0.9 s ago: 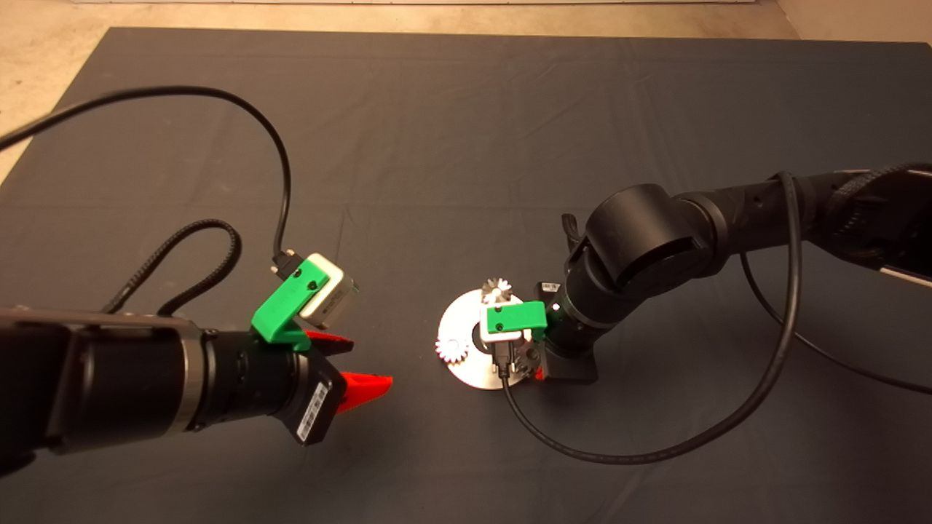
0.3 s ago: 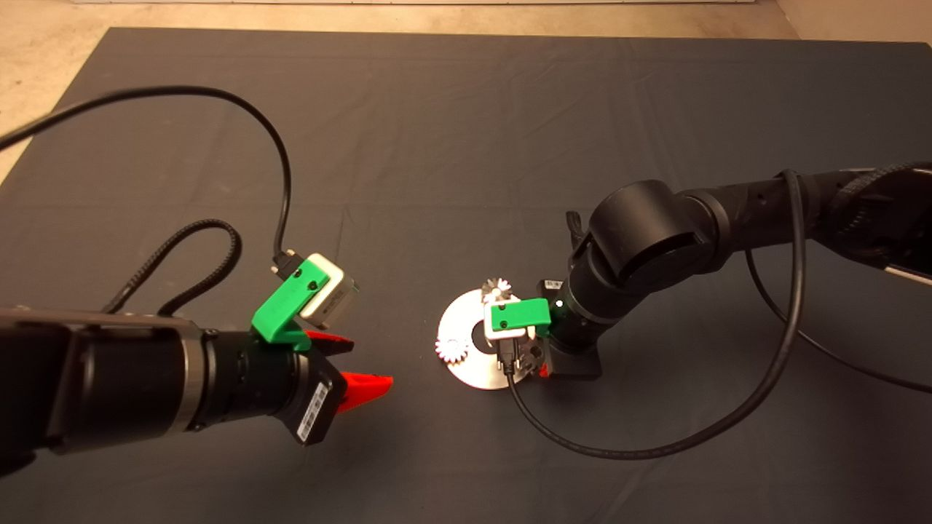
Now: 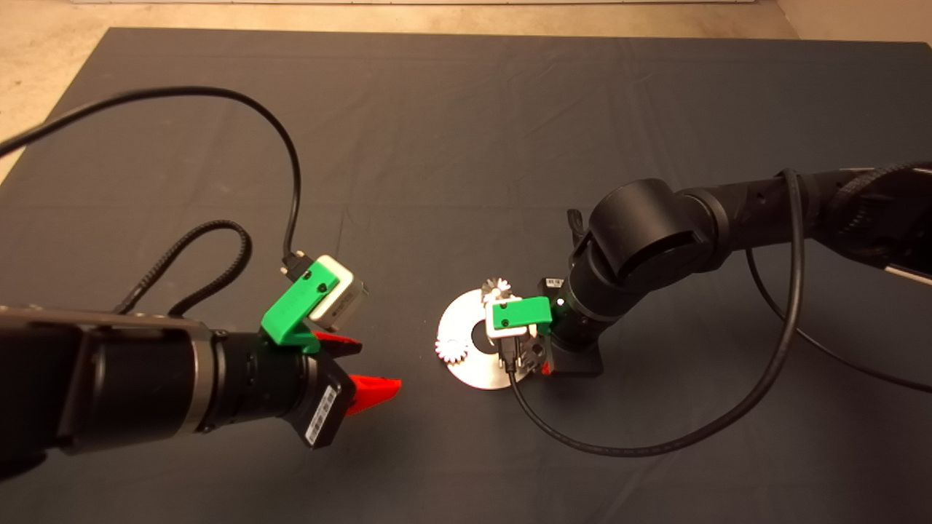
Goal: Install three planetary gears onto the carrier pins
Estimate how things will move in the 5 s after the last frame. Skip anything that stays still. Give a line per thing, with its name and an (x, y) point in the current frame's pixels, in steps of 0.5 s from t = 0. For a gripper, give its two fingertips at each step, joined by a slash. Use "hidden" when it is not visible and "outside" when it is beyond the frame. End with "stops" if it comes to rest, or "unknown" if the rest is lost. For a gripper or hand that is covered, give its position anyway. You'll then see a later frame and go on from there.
small metal gear: (524, 357) (520, 355) (513, 357) (506, 359) stops
robot's left gripper: (358, 354)/(388, 382) (365, 356)/(395, 385) (365, 355)/(395, 384) (365, 353)/(395, 382) (363, 352)/(394, 381) (363, 352)/(393, 381) (363, 352)/(392, 381) (361, 351)/(391, 380) (366, 353)/(397, 380) (410, 373)/(444, 399) (406, 372)/(440, 395)
robot's right gripper: (545, 360)/(542, 338) (537, 358)/(534, 336) (525, 362)/(522, 339) (522, 365)/(519, 342) (520, 370)/(517, 347) (521, 370)/(517, 347) (521, 374)/(517, 348) (523, 386)/(516, 348) (621, 280)/(625, 241) (763, 315)/(778, 280) (849, 353)/(867, 322)

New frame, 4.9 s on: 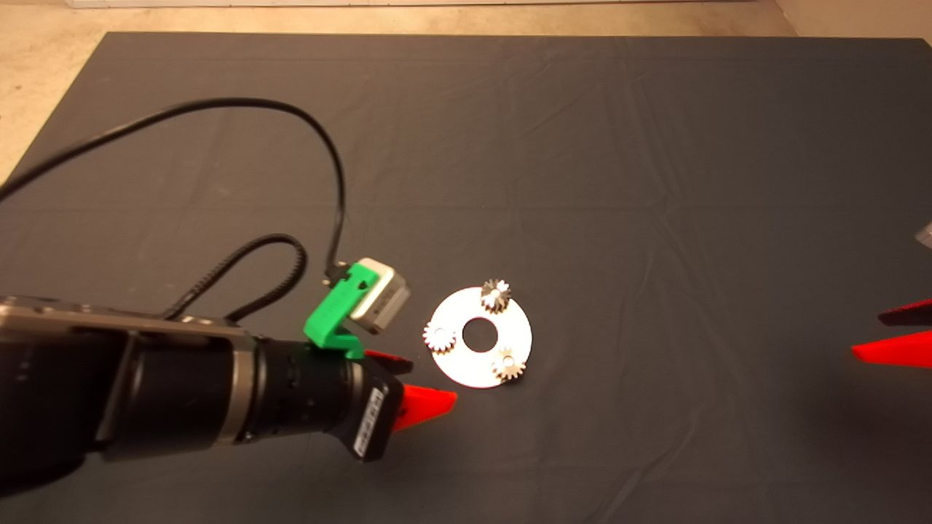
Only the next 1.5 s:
robot's left gripper: (404, 371)/(438, 393) (362, 358)/(395, 375) (345, 375)/(379, 389) (335, 398)/(369, 412)
robot's right gripper: (860, 345)/(882, 318) (830, 370)/(842, 334) (824, 397)/(836, 362) (807, 480)/(821, 449)

